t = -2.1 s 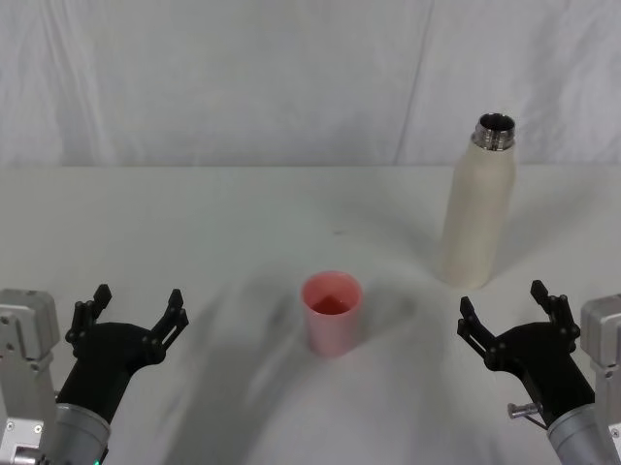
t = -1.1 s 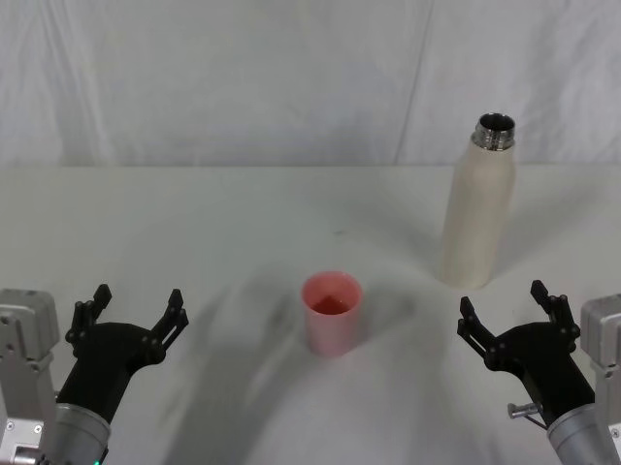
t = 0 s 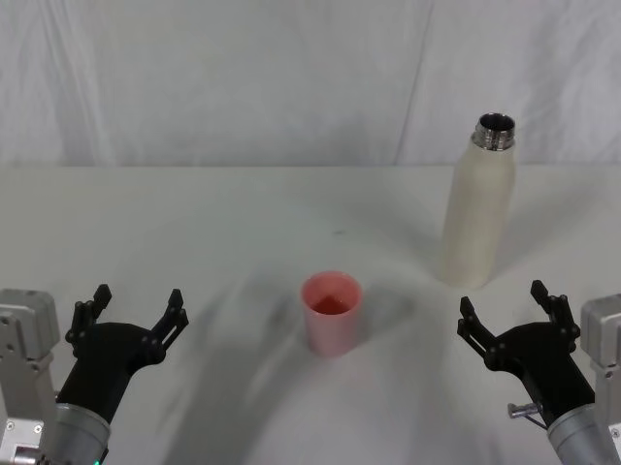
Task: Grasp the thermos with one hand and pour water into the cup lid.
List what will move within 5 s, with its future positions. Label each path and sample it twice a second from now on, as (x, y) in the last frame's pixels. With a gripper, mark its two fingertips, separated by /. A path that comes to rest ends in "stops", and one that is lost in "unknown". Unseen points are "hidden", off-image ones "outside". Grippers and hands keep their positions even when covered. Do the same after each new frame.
robot's right gripper: (465, 296)/(532, 282) (465, 296)/(532, 282) (465, 296)/(532, 282) (465, 296)/(532, 282) (462, 288)/(526, 271) (469, 262)/(530, 247) (471, 246)/(531, 234) (465, 233)/(523, 224) (453, 223)/(509, 214) (455, 219)/(510, 211) (454, 217)/(509, 209)

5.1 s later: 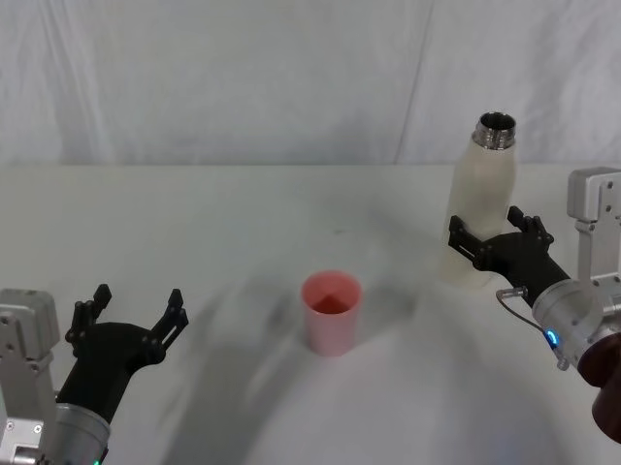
cream thermos bottle: (479, 204) (479, 204) (479, 202) (478, 201) (478, 201) (481, 193) (489, 171) (497, 149) (487, 163) (479, 194) (465, 220)
robot's right gripper: (453, 216)/(508, 209) (450, 209)/(504, 202) (446, 202)/(500, 196) (446, 202)/(500, 195) (447, 202)/(499, 196) (447, 202)/(499, 196) (457, 182)/(510, 172) (464, 163)/(521, 137) (457, 183)/(513, 144) (456, 215)/(510, 173) (446, 246)/(492, 198)

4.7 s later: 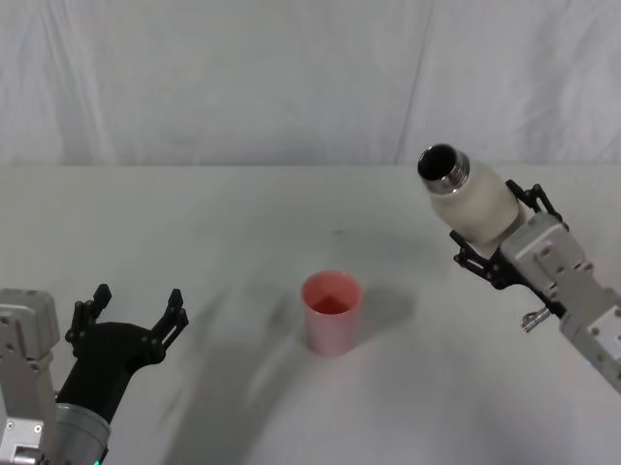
cream thermos bottle: (477, 206) (456, 229) (451, 236) (444, 237) (440, 235) (436, 233) (435, 232) (435, 230) (436, 227) stops
robot's right gripper: (453, 230)/(505, 186) (442, 251)/(484, 202) (431, 256)/(465, 204) (426, 257)/(454, 205) (420, 255)/(444, 203) (420, 251)/(441, 200) (420, 249)/(439, 199) (422, 249)/(438, 200) (422, 246)/(436, 197) stops

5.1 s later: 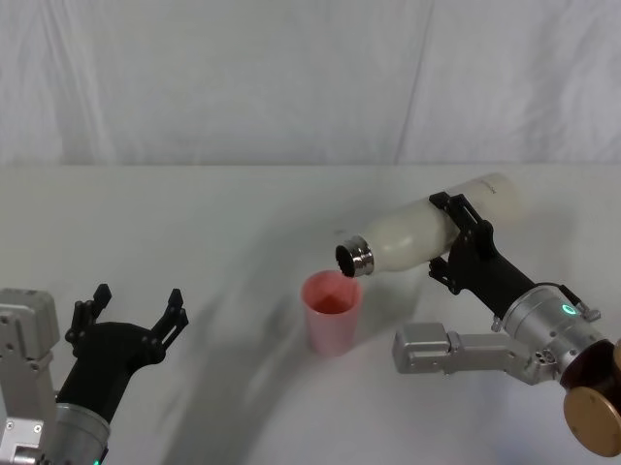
cream thermos bottle: (433, 226) (432, 226) (431, 226) (432, 226) (432, 226) (431, 222) (431, 216) (433, 212) (433, 214) (432, 218) (432, 219)
robot's right gripper: (419, 245)/(433, 196) (418, 245)/(431, 196) (418, 244)/(431, 195) (419, 245)/(432, 196) (419, 245)/(432, 196) (418, 242)/(431, 193) (419, 235)/(432, 186) (421, 231)/(434, 181) (421, 234)/(433, 185) stops

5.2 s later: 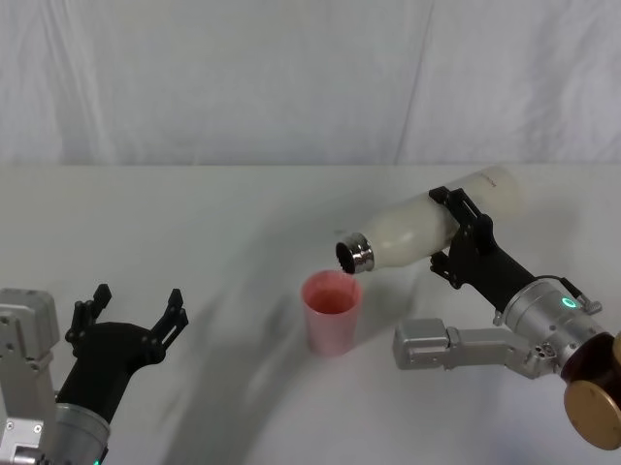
cream thermos bottle: (432, 220) (430, 223) (429, 219) (438, 197) (457, 171) (496, 162) (507, 175) (508, 185) (501, 186) (491, 186) (483, 188)
robot's right gripper: (420, 240)/(432, 191) (418, 242)/(430, 193) (417, 239)/(432, 189) (415, 217)/(446, 164) (434, 187)/(486, 143) (464, 179)/(521, 152) (473, 186)/(529, 167) (474, 193)/(529, 180) (466, 192)/(519, 182) (457, 191)/(508, 182) (449, 193)/(500, 182)

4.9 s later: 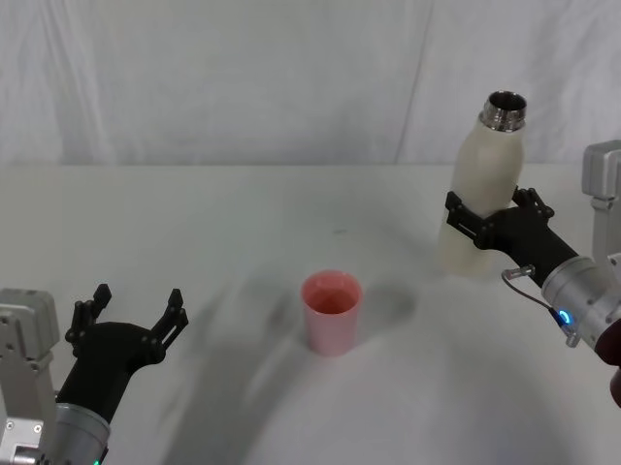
cream thermos bottle: (483, 187) (481, 194) (480, 196) (481, 196) (479, 197) (476, 200) (475, 199) (472, 196) (468, 201) stops
robot's right gripper: (450, 192)/(501, 181) (448, 201)/(498, 189) (447, 204)/(498, 190) (449, 202)/(500, 189) (447, 202)/(498, 191) (445, 204)/(495, 194) (443, 202)/(493, 192) (439, 199)/(489, 189) (437, 203)/(486, 193) stops

